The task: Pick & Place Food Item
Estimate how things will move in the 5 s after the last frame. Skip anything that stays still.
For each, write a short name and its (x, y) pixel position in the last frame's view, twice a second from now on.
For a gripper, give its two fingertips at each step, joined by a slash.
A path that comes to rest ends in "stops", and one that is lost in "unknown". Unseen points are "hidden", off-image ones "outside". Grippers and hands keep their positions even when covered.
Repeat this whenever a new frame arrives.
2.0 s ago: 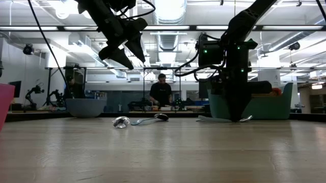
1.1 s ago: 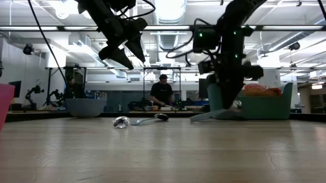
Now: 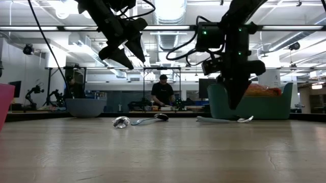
silver spoon with gray handle: (225, 120) (225, 120) (224, 120) (224, 120) (224, 120) (224, 120) (224, 120) (224, 120) (224, 120) (226, 120) (232, 118)
robot's right gripper: (231, 109)/(231, 109) (229, 111)/(227, 110) (222, 109)/(220, 109) (202, 102)/(199, 102) (197, 104)/(194, 104) (200, 115)/(196, 113) (199, 123)/(196, 121) (201, 129)/(197, 126) (207, 123)/(202, 121) (207, 124)/(203, 122) (206, 124)/(205, 124)

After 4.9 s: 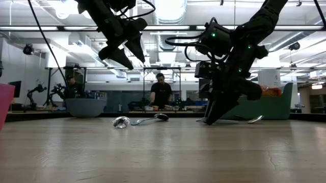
silver spoon with gray handle: (232, 120) (229, 109) (225, 98) (223, 91) hidden hidden hidden hidden hidden hidden hidden
robot's right gripper: (206, 124)/(205, 124) (206, 124)/(205, 123) (202, 111)/(200, 110) (214, 78)/(213, 79) (257, 41)/(257, 43) outside outside outside outside outside outside

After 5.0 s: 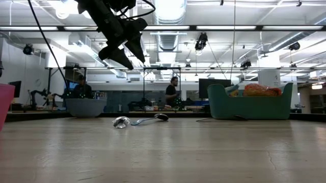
robot's right gripper: outside (285, 39)/(279, 40) (239, 71)/(234, 70) (231, 90)/(227, 88) (232, 106)/(228, 104) (229, 116)/(224, 112) (229, 116)/(224, 113) (228, 108)/(221, 104) (233, 118)/(225, 114) (229, 118)/(222, 115) (227, 116)/(219, 112)

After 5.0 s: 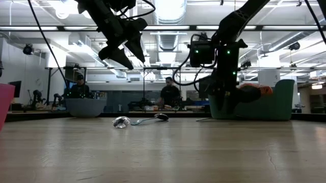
dark metal spoon: (222, 118) (222, 118) (222, 118) (222, 118) (223, 118) (225, 118) (218, 112) (210, 95) (215, 71) (242, 30) (293, 13)
robot's right gripper: (227, 116)/(219, 112) (228, 118)/(220, 115) (228, 121)/(220, 118) (229, 122)/(221, 120) (227, 122)/(227, 122) (226, 121)/(226, 121) (221, 115)/(221, 115) (213, 98)/(213, 98) (216, 78)/(216, 78) (244, 32)/(244, 33) (325, 6)/(325, 6)

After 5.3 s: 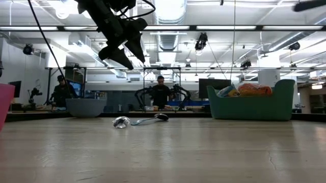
robot's right gripper: outside outside outside outside outside outside outside (262, 39)/(261, 44) (231, 42)/(229, 46) (218, 43)/(216, 45) (211, 47)/(211, 48)

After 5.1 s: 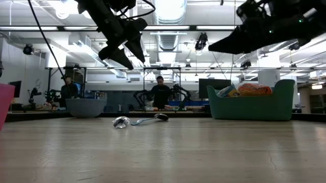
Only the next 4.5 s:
robot's right gripper: (208, 48)/(208, 49) (181, 87)/(181, 82) (162, 104)/(160, 97) (156, 114)/(153, 106) (160, 118)/(155, 109) (159, 116)/(153, 108) (158, 118)/(152, 109) (154, 123)/(147, 116) (157, 124)/(149, 118) (153, 122)/(150, 119)

